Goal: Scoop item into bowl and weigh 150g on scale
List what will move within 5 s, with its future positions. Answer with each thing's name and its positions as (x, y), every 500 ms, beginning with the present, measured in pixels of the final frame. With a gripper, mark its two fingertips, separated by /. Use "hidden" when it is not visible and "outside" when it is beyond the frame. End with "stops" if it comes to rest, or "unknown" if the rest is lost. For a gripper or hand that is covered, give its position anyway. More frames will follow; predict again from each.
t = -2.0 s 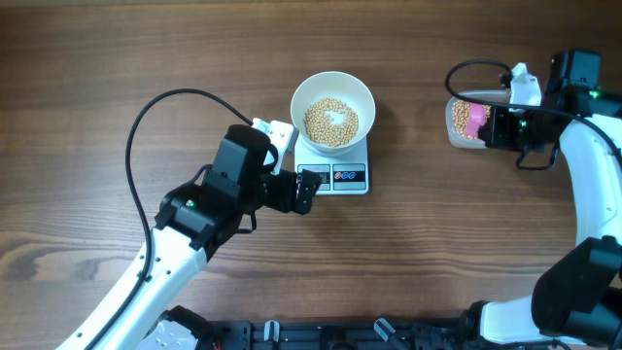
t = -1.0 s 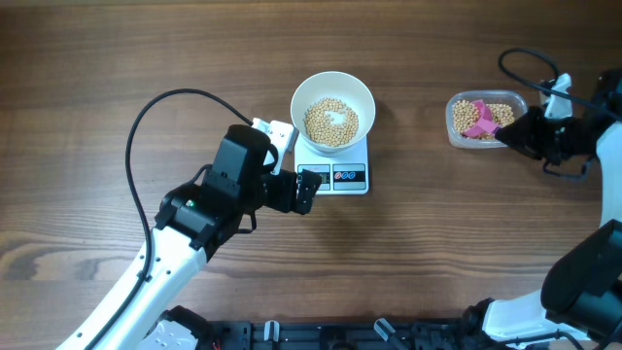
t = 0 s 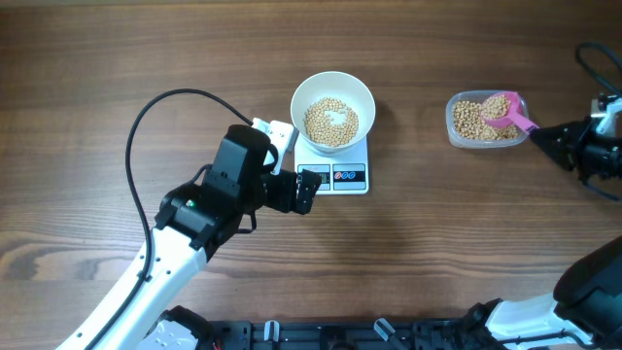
pink measuring scoop: (505, 111) (502, 107) (441, 101) (380, 95) (358, 99) (345, 94) (351, 78) (344, 78) (371, 71) (449, 54) (529, 81)
robot's right gripper: (534, 134)/(534, 134) (533, 132)/(533, 132) (498, 115)/(498, 115) (415, 111)/(415, 111) (388, 114)/(388, 114) (369, 111)/(369, 111) (376, 102)/(376, 101) (367, 106)/(367, 105) (370, 104)/(370, 104) (468, 86)/(468, 86) (540, 108)/(540, 108)

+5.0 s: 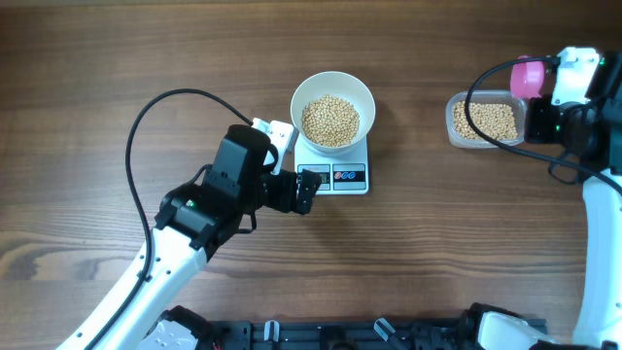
pink measuring scoop: (529, 81) (506, 106) (508, 115) (492, 116) (480, 120) (475, 119) (477, 119) (476, 121) (482, 120) (497, 118) (512, 117)
robot's right gripper: (540, 108)/(540, 108) (522, 124)/(523, 124) (524, 132)/(524, 132) (502, 132)/(502, 132) (489, 134)/(490, 134) (484, 133)/(485, 133) (492, 136)/(493, 136) (487, 142)/(487, 142) (499, 142)/(499, 142) (504, 139)/(504, 139) (535, 141)/(535, 141)

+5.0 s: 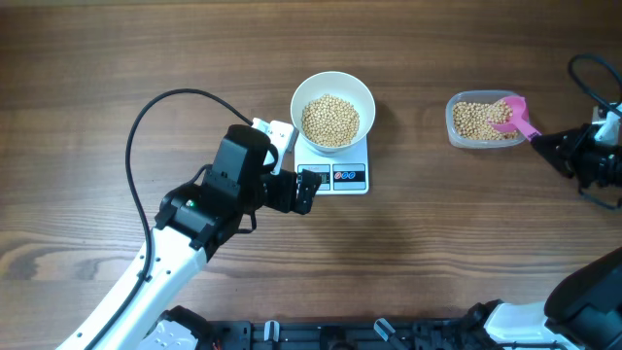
pink measuring scoop: (512, 117) (496, 92) (398, 96) (377, 94) (356, 91) (345, 89) (349, 81) (346, 80) (341, 82) (367, 77) (427, 72)
robot's right gripper: (535, 141)/(535, 141) (522, 124)/(522, 125) (434, 121)/(434, 121) (390, 128)/(390, 128) (381, 115)/(382, 115) (373, 108)/(374, 107) (376, 102)/(376, 102) (374, 103)/(374, 103) (370, 105)/(370, 105) (362, 113)/(362, 113) (430, 96)/(430, 96)

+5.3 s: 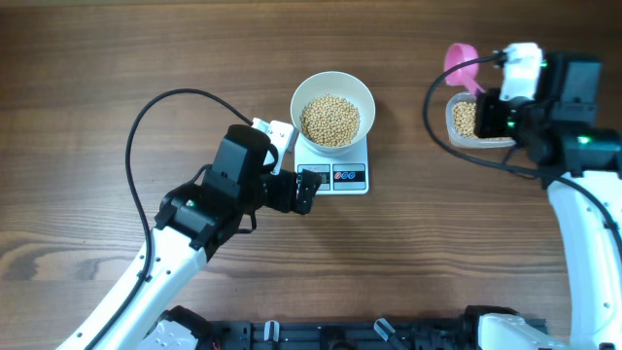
pink measuring scoop: (464, 69) (480, 86) (497, 103) (503, 111) (503, 112) (491, 114) (477, 116) (475, 120) (479, 120) (484, 120) (489, 113)
robot's right gripper: (481, 100)/(481, 100) (517, 111)/(517, 111) (510, 131)/(511, 131) (534, 128)/(534, 128) (521, 133)/(522, 133) (497, 138)/(498, 138) (480, 142)/(480, 142) (482, 142)/(482, 141) (494, 138)/(494, 138) (505, 142)/(506, 142) (518, 136)/(518, 136)

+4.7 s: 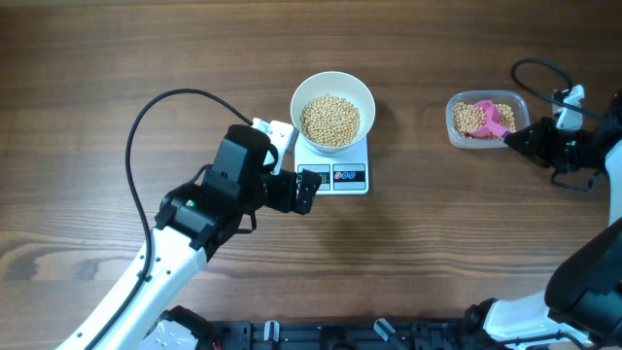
pink measuring scoop: (487, 120) (490, 108) (493, 97) (463, 89) (412, 83) (361, 78) (349, 80) (346, 84) (345, 88) (351, 81) (354, 82)
robot's right gripper: (508, 139)/(509, 139) (527, 136)/(527, 136) (525, 128)/(525, 128) (517, 119)/(517, 119) (465, 113)/(465, 113) (400, 98)/(400, 98) (384, 104)/(384, 104) (371, 105)/(371, 105) (371, 110)/(371, 110) (376, 105)/(376, 105) (380, 108)/(381, 108)

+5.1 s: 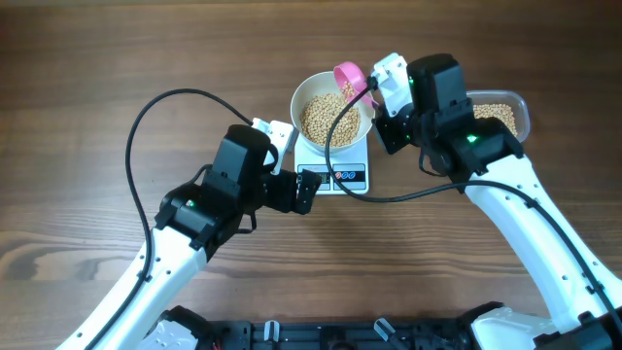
pink measuring scoop: (355, 83) (345, 86) (343, 86) (379, 83) (439, 80) (499, 76) (491, 91) (484, 107) (476, 116) (472, 117) (479, 117)
robot's right gripper: (380, 109)/(381, 109) (369, 114)/(369, 114) (373, 112)/(373, 112) (378, 123)/(378, 122) (418, 91)/(419, 91) (513, 112)/(513, 112) (514, 143)/(514, 143) (500, 141)/(500, 141) (483, 138)/(483, 138) (480, 141)/(480, 140) (495, 138)/(496, 138)

